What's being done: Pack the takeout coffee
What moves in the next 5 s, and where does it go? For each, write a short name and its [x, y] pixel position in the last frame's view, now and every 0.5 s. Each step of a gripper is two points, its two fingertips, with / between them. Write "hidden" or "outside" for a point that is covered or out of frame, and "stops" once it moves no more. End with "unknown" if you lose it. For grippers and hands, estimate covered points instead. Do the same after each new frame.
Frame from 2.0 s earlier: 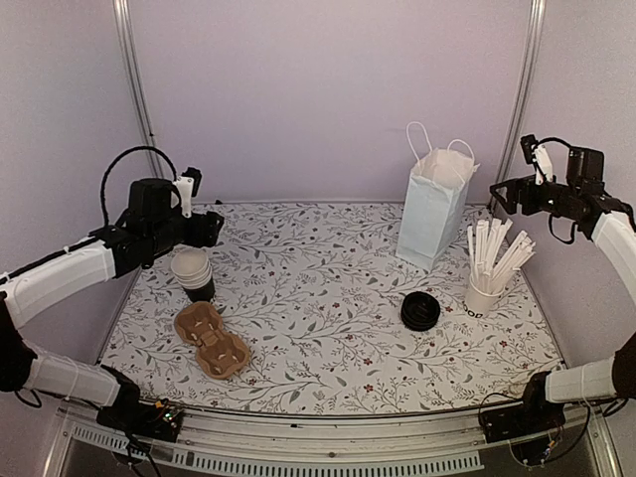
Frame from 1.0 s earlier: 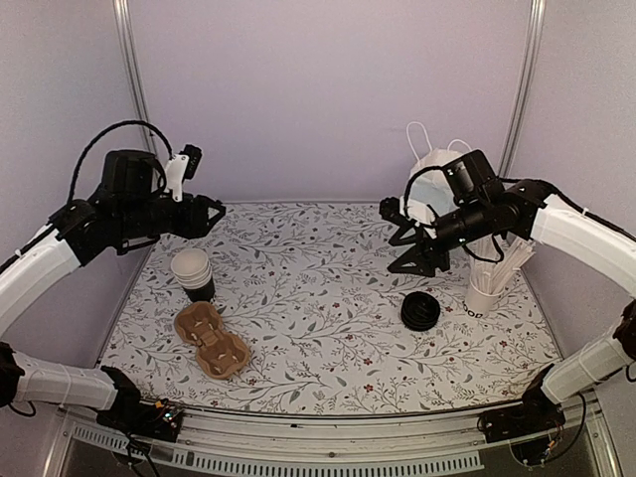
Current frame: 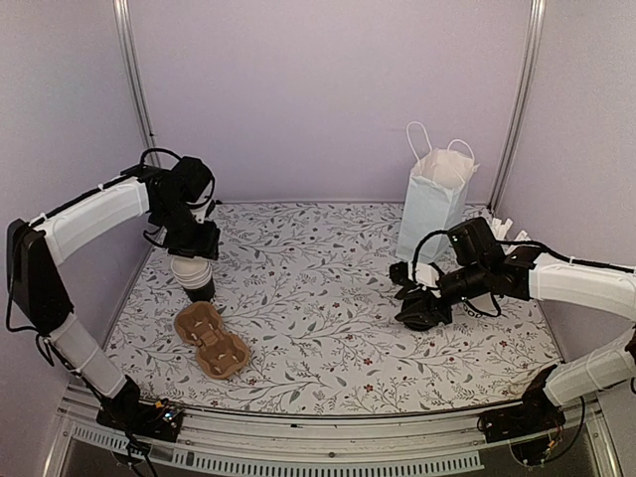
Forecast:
black paper cup: [194, 271] [195, 272] [184, 264] [190, 264] [196, 268] [196, 272] [188, 269] [184, 250] [181, 247] [186, 251] [190, 253]
stack of paper cups: [197, 279] [198, 280] [187, 272] [193, 271] [199, 274] [199, 279] [192, 277] [189, 258] [183, 255] [189, 259] [194, 261]
robot's left gripper: [194, 256]/[216, 258] [208, 266]/[210, 266] [195, 256]/[196, 256] [205, 250]/[205, 251] [206, 257]/[212, 258] [205, 260]/[212, 262] [204, 263]/[204, 263] [192, 240]/[192, 240] [199, 237]/[199, 237] [198, 240]/[198, 240] [192, 241]/[193, 241]

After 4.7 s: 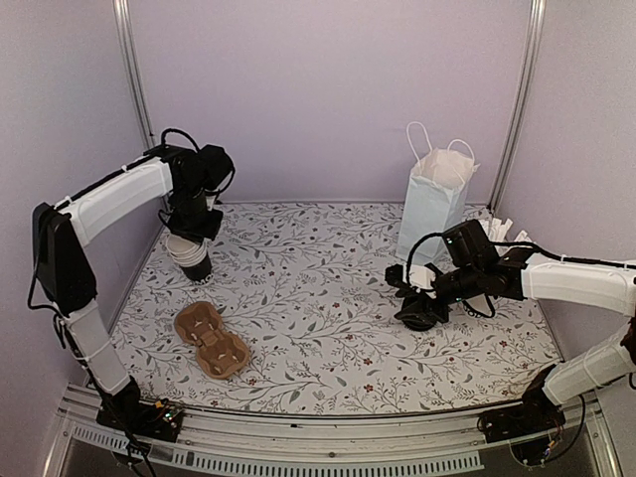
black paper cup: [189, 253] [191, 253] [194, 253] [189, 251] [183, 249] [176, 247] [161, 235] [176, 207] [257, 255] [312, 295] [331, 307]
stack of paper cups: [193, 261] [196, 260] [199, 260] [193, 258] [185, 257] [177, 257] [165, 256] [161, 255] [161, 254] hidden hidden
robot's left gripper: [199, 242]/[200, 242] [200, 244]/[201, 244] [201, 241]/[202, 241] [197, 238]/[198, 239] [197, 234]/[197, 234] [192, 238]/[193, 238] [173, 227]/[173, 227] [176, 202]/[176, 202] [286, 252]/[287, 252] [332, 307]/[332, 307] [342, 306]/[351, 316]
robot's right gripper: [397, 316]/[398, 296] [397, 316]/[398, 296] [397, 316]/[398, 296] [397, 316]/[398, 296] [397, 316]/[399, 295] [397, 316]/[399, 295] [397, 316]/[399, 295] [398, 316]/[399, 295] [403, 307]/[406, 287] [420, 315]/[426, 286] [427, 326]/[429, 305]

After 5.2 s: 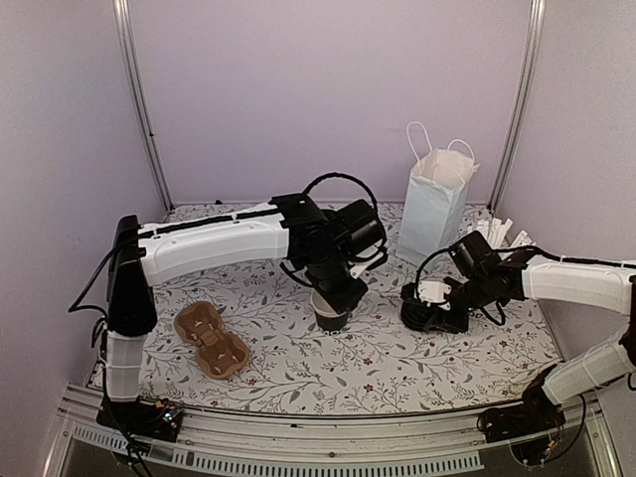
black plastic lid: [420, 308] [420, 308] [418, 307] [417, 305] [408, 280] [388, 237] [371, 214] [363, 212] [360, 213] [361, 215] [364, 217]
robot's left gripper: [342, 297]/[353, 309] [338, 276]/[351, 289] [335, 281]/[348, 294] [329, 275]/[342, 288] [325, 268]/[342, 282] [306, 224]/[339, 247] [327, 207]/[352, 225] [338, 208]/[351, 219] [361, 219]/[364, 231] [360, 218]/[356, 226] [357, 217]/[354, 222]
robot's right gripper: [426, 328]/[428, 309] [423, 328]/[424, 315] [418, 323]/[419, 316] [416, 316]/[416, 315] [409, 300]/[409, 299] [388, 246]/[388, 245] [376, 230]/[375, 229] [371, 232]/[371, 231] stops

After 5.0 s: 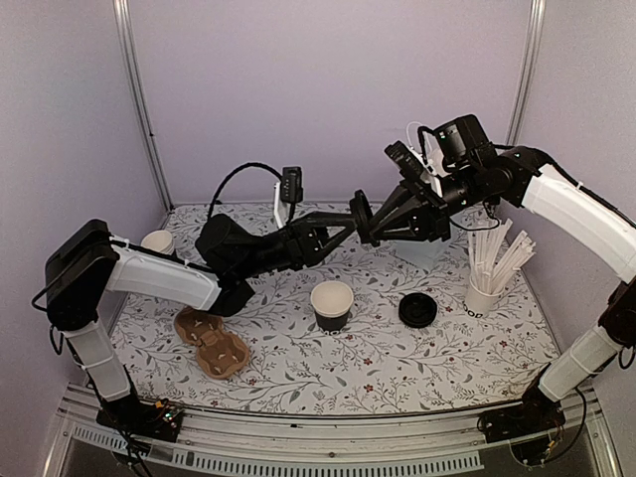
black plastic lid: [364, 218] [366, 218] [361, 216] [362, 229] [365, 234] [366, 236] [363, 236] [347, 227] [306, 218] [265, 229] [258, 233]
robot's left gripper: [357, 217]/[354, 222] [356, 215]/[355, 219] [354, 211]/[354, 214] [323, 216]/[326, 226] [345, 230]/[348, 241] [361, 233]/[363, 246] [363, 237]/[365, 249] [355, 234]/[359, 243] [274, 201]/[295, 203] [244, 231]/[267, 232] [241, 234]/[265, 237]
robot's right gripper: [372, 236]/[368, 230] [365, 234]/[361, 225] [358, 231]/[357, 230] [365, 246]/[365, 245] [373, 252]/[372, 251] [373, 254]/[372, 253] [369, 256]/[369, 255] [370, 261]/[363, 252] [357, 291]/[353, 270] [343, 324]/[340, 307] [335, 327]/[334, 324]

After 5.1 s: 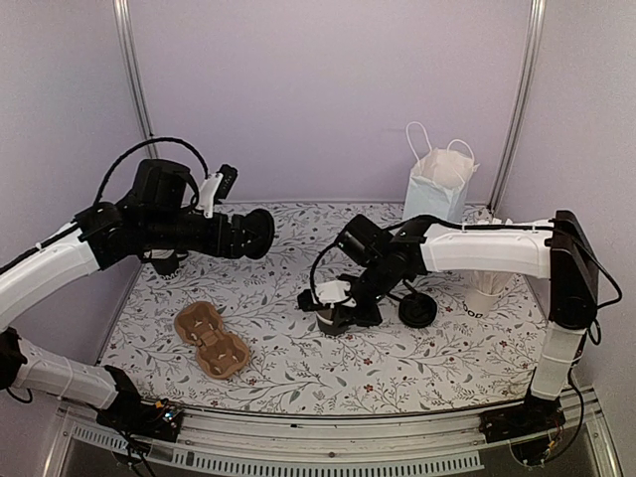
black paper cup: [333, 310] [318, 339] stops
black plastic lid: [257, 234] [251, 246] [284, 274] [309, 299] [316, 319] [318, 324] [319, 328] stops
robot's left gripper: [240, 233]/[264, 237] [235, 241]/[259, 249] [269, 269]/[291, 283] [295, 290]/[316, 311] [305, 306]/[322, 333] [306, 308]/[323, 335] [308, 313]/[325, 340] [309, 313]/[325, 341] [309, 315]/[325, 343] [308, 316]/[324, 344] [309, 309]/[326, 337]
robot's right gripper: [334, 329]/[333, 326] [328, 361]/[321, 345] [368, 299]/[363, 273] [379, 301]/[381, 280] stops

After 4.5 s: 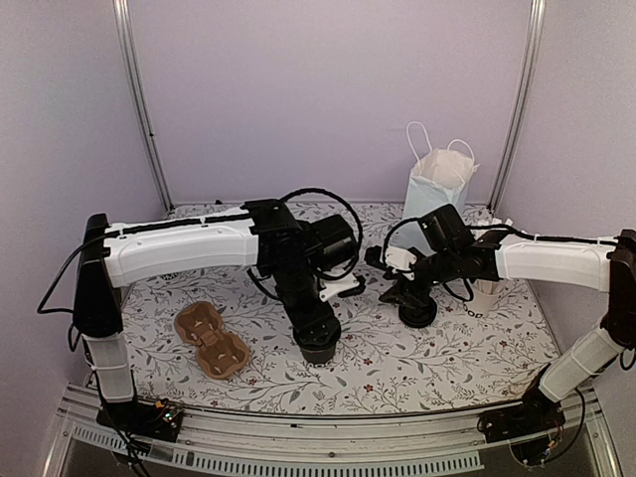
robot's left gripper: [308, 316]/[324, 344] [309, 309]/[326, 337] [304, 315]/[321, 343] [310, 315]/[326, 343] [314, 315]/[332, 345] [313, 307]/[334, 344] [295, 275]/[326, 303] [290, 309]/[318, 313] [300, 307]/[324, 306] [304, 318]/[322, 316] [307, 321]/[323, 318]
robot's right gripper: [382, 299]/[386, 278] [381, 300]/[385, 279] [381, 301]/[385, 281] [381, 302]/[385, 281] [382, 303]/[386, 283] [382, 305]/[385, 284] [371, 296]/[374, 278] [362, 329]/[363, 320] [350, 329]/[351, 326] [343, 335]/[346, 334] [343, 336]/[345, 336]

